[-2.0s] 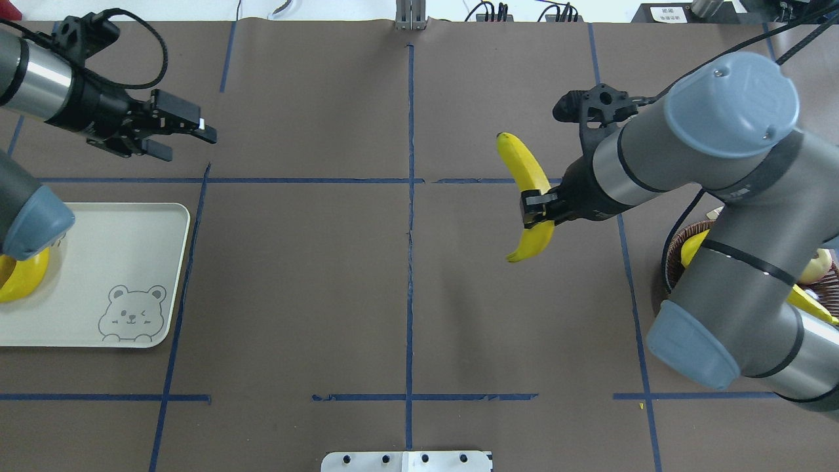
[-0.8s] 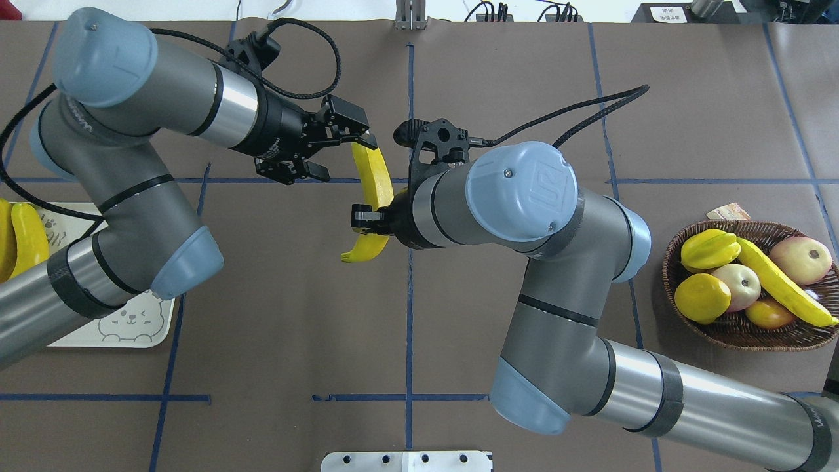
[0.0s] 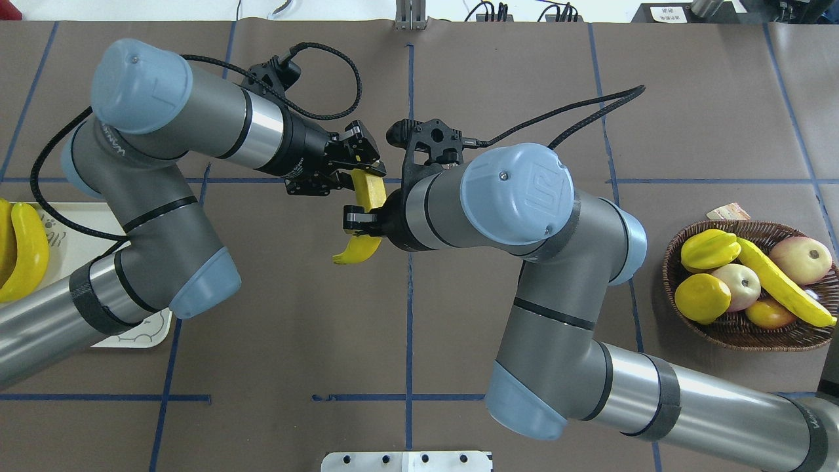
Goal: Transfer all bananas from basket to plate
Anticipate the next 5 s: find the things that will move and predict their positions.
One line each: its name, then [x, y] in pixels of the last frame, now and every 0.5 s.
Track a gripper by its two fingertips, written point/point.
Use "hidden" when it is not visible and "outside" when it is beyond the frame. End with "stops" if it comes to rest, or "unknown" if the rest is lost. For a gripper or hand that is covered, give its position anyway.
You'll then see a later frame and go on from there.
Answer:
curved yellow banana: [366, 210] [363, 211] [344, 210] [286, 201] [191, 218] [83, 250] [61, 253] [48, 254] stops
robot's left gripper: [360, 187]/[383, 171] [364, 184]/[379, 174] [349, 183]/[364, 173] [279, 172]/[293, 161] [174, 190]/[189, 182] [84, 225]/[100, 216] [41, 232]/[57, 224] [25, 233]/[58, 215] [28, 222]/[74, 198] [37, 214]/[83, 191] [39, 213]/[85, 190]
robot's right gripper: [355, 229]/[378, 230] [350, 229]/[382, 232] [348, 229]/[405, 233] [417, 227]/[472, 233] [500, 221]/[556, 224] [587, 231]/[642, 222] [633, 228]/[687, 216] [636, 227]/[691, 216] [671, 243]/[725, 228] [732, 275]/[783, 256] [770, 291]/[819, 263]

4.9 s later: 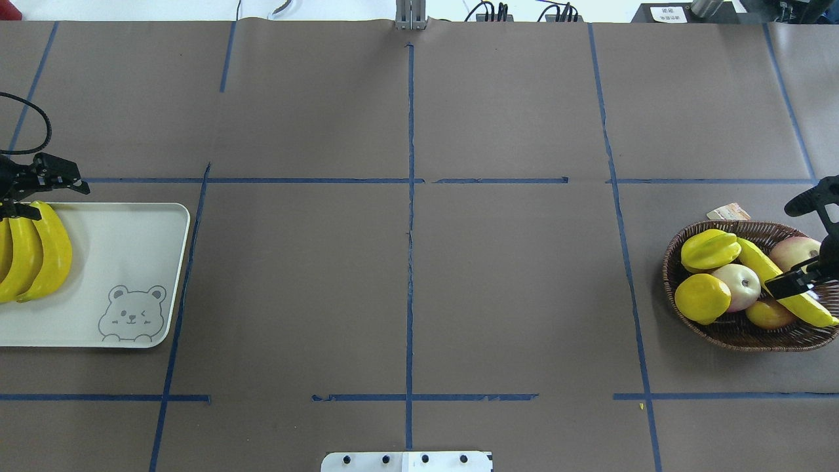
long yellow banana: [784, 285] [784, 285] [784, 285] [784, 286] [785, 286] [792, 269] [799, 253] [769, 229] [711, 202] [646, 190] [542, 197]
robot's left gripper: [39, 213]/[85, 190] [39, 213]/[85, 190] [40, 214]/[86, 191] [40, 214]/[86, 190] [40, 213]/[86, 190] [41, 214]/[87, 190] [45, 212]/[90, 189] [72, 198]/[117, 176] [129, 185]/[172, 162] [193, 164]/[234, 135] [251, 166]/[291, 131]
robot's right gripper: [768, 287]/[818, 260] [766, 308]/[811, 276] [772, 320]/[812, 288] [787, 319]/[810, 294] [790, 315]/[808, 293] [804, 300]/[820, 281] [810, 282]/[829, 266] [767, 259]/[785, 245] [705, 228]/[725, 218] [633, 212]/[651, 209] [525, 216]/[544, 216]

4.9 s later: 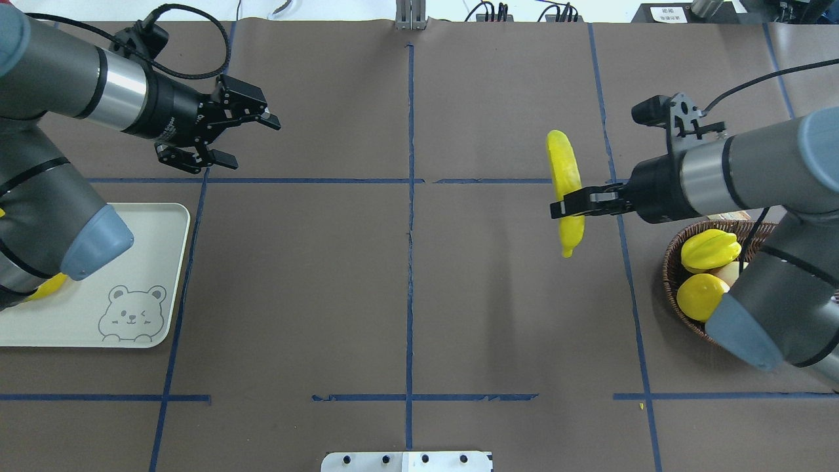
long yellow banana: [566, 191] [461, 217] [402, 231] [394, 231] [392, 232] [392, 232] [392, 232] [392, 231] [396, 233] [389, 229] [358, 212]
robot's left gripper: [237, 162]/[277, 127] [287, 165]/[327, 126] [325, 165]/[366, 124] [352, 201]/[395, 164] [369, 218]/[410, 184] [376, 218]/[415, 184] [383, 220]/[419, 190] [392, 218]/[418, 196] [394, 216]/[416, 198] [392, 214]/[411, 198] [363, 200]/[380, 184]
robot's right gripper: [551, 212]/[569, 211] [442, 238]/[462, 238] [381, 255]/[403, 255] [372, 255]/[394, 255] [371, 255]/[393, 255] [371, 256]/[393, 256] [371, 256]/[393, 256] [370, 256]/[393, 256] [370, 255]/[394, 255] [362, 253]/[412, 254] [368, 251]/[418, 252]

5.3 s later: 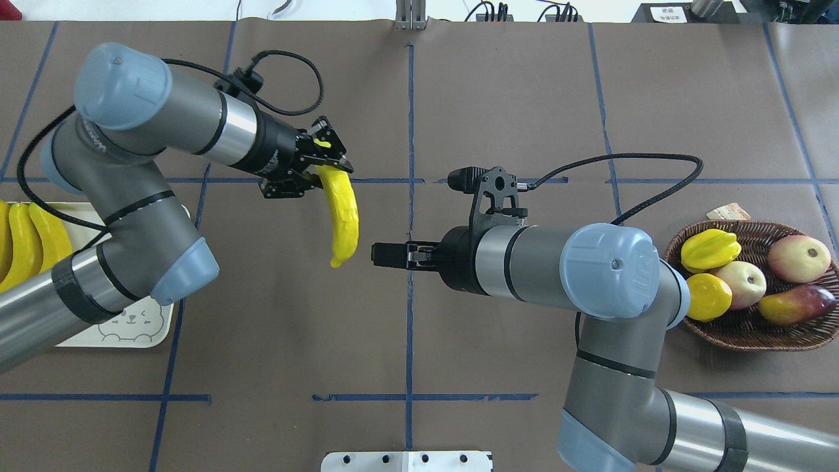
long yellow banana: [340, 202] [243, 168] [157, 198] [74, 243] [65, 251] [73, 253] stops
robot's left gripper: [316, 176]/[332, 160] [232, 148]/[248, 132] [132, 184]/[152, 170] [55, 221]/[77, 209] [49, 228]/[71, 217] [51, 227]/[79, 213] [19, 226]/[74, 212] outside outside outside outside
robot's right gripper: [376, 254]/[427, 256] [415, 246]/[470, 250] [467, 228]/[523, 232] [519, 213]/[575, 211] [533, 213]/[589, 210] [542, 218]/[598, 215] [582, 220]/[637, 212] [698, 214]/[749, 196] [836, 216]/outside outside outside

